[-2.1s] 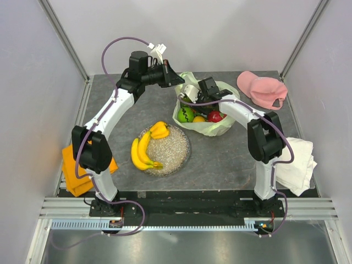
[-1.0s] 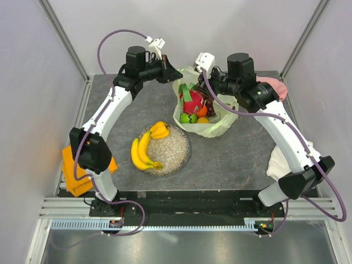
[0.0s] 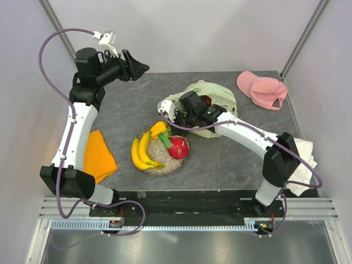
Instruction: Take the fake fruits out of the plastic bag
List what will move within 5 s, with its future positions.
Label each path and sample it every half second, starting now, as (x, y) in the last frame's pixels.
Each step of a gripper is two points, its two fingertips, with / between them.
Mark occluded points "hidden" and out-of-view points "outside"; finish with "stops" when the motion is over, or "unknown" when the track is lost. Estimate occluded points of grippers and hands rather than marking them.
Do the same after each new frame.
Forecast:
red dragon fruit: (177, 147) (171, 152) (164, 149) (158, 146) (160, 143) stops
robot's left gripper: (138, 65)/(148, 66) (137, 68)/(147, 69) (138, 69)/(148, 70) (139, 69)/(148, 70) (141, 70)/(150, 70) (141, 72)/(151, 71) (159, 85)/(169, 88) (169, 94)/(181, 106) (162, 90)/(174, 103) (156, 88)/(169, 99) (149, 81)/(164, 91)
robot's right gripper: (171, 135)/(171, 135) (156, 145)/(156, 145) (150, 139)/(150, 139) (146, 136)/(146, 136) (148, 135)/(152, 126) (184, 107)/(191, 99) (206, 128)/(213, 121) (208, 130)/(215, 122) (186, 120)/(198, 111) (182, 121)/(191, 115) (189, 117)/(196, 105)

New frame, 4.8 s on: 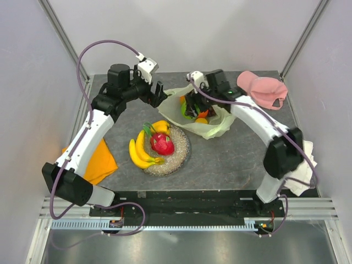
small green watermelon: (189, 109) (182, 132) (178, 137) (176, 134) stops
orange: (202, 113) hidden (202, 113) hidden (202, 111) (202, 111) (201, 112) (201, 109) (199, 115) (190, 141) (182, 149)
robot's left gripper: (153, 84)/(167, 95) (145, 78)/(160, 86) (135, 76)/(151, 83) (137, 78)/(152, 84) (141, 78)/(156, 83) (142, 76)/(156, 82) (142, 78)/(156, 84) (142, 78)/(156, 84) (141, 76)/(155, 81) (140, 75)/(154, 81) (135, 78)/(150, 84)
robot's right gripper: (186, 114)/(195, 105) (181, 142)/(184, 131) (176, 138)/(180, 128) (173, 138)/(179, 127) (181, 117)/(188, 105) (192, 117)/(201, 108) (194, 111)/(206, 104) (197, 115)/(204, 110) (199, 106)/(207, 98) (186, 150)/(189, 142) (180, 152)/(183, 144)

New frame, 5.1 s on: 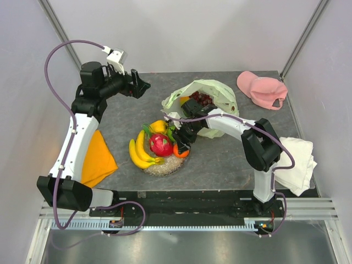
green and orange mango: (186, 106) (186, 107) (187, 107) (188, 106) (189, 107) (201, 113) (178, 160) hidden (169, 166) stops
robot's left gripper: (135, 78)/(149, 84) (136, 78)/(150, 84) (137, 77)/(151, 83) (135, 78)/(150, 85) (135, 80)/(149, 87) (136, 78)/(150, 85) (135, 80)/(149, 87) (130, 83)/(145, 91) (129, 86)/(144, 92) (131, 85)/(146, 91) (137, 85)/(151, 89)
robot's right gripper: (179, 152)/(183, 144) (181, 132)/(187, 119) (188, 117)/(196, 110) (181, 104)/(192, 97) (182, 109)/(189, 104) (200, 118)/(205, 108) (177, 170)/(172, 158) (171, 176)/(164, 165) (175, 175)/(166, 163) (179, 170)/(168, 153) (187, 116)/(193, 99)

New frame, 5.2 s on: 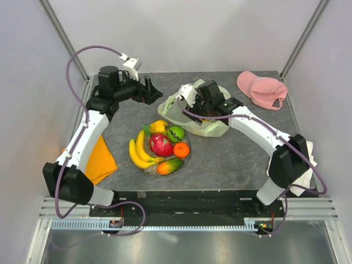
pale green plastic bag: (199, 109) (200, 116) (202, 116) (205, 115) (202, 115) (202, 114) (202, 114) (202, 114) (202, 115) (203, 115) (207, 116)
yellow lemon: (203, 124) (206, 127) (207, 127) (207, 127) (201, 118) (171, 141) (169, 149) (174, 148) (172, 139) (171, 142) (171, 142)
robot's left gripper: (149, 88)/(162, 94) (166, 94)/(179, 101) (166, 94)/(178, 101) (161, 95)/(174, 103) (160, 94)/(173, 102) (147, 89)/(161, 95) (133, 84)/(149, 90) (133, 85)/(148, 90) (134, 85)/(149, 90) (137, 87)/(151, 91) (141, 87)/(154, 92)
robot's right gripper: (192, 118)/(198, 106) (206, 140)/(214, 127) (199, 129)/(211, 120) (201, 130)/(212, 124) (201, 121)/(210, 108) (171, 146)/(173, 132) (171, 156)/(170, 143) (176, 153)/(175, 139) (172, 144)/(174, 132) (178, 130)/(183, 115) (225, 148)/(234, 132)

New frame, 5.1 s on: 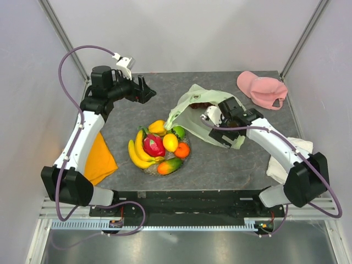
pale green plastic bag: (208, 116) (210, 116) (209, 106) (211, 110) (214, 115) stops
dark red grapes: (202, 106) hidden (205, 106) (208, 107) (207, 111) (194, 120) (167, 132) (158, 131) (161, 136) (164, 138) (164, 137)
robot's left gripper: (142, 87)/(155, 92) (143, 87)/(156, 92) (141, 89)/(155, 95) (141, 88)/(155, 95) (142, 82)/(155, 88) (141, 81)/(155, 87) (133, 77)/(148, 84) (125, 79)/(141, 86) stops
robot's right gripper: (225, 143)/(234, 128) (205, 120)/(212, 109) (203, 107)/(209, 97) (208, 105)/(210, 102) (212, 120)/(213, 118) (199, 126)/(199, 123) (164, 126)/(163, 124) (157, 126)/(158, 125) (160, 133)/(161, 132) (159, 140)/(165, 133) (174, 120)/(182, 112)

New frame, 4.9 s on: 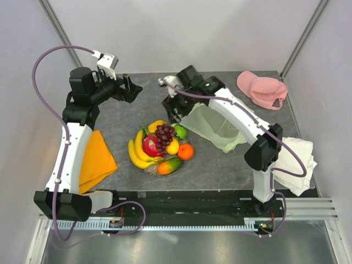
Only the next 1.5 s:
pale green plastic bag: (215, 118) (216, 116) (221, 92) (217, 87)
robot's left gripper: (125, 81)/(141, 87) (125, 82)/(141, 88) (127, 84)/(142, 90) (126, 89)/(142, 94)
robot's right gripper: (170, 123)/(178, 114) (210, 115)/(214, 112) (205, 83)/(213, 77) (210, 88)/(230, 79)

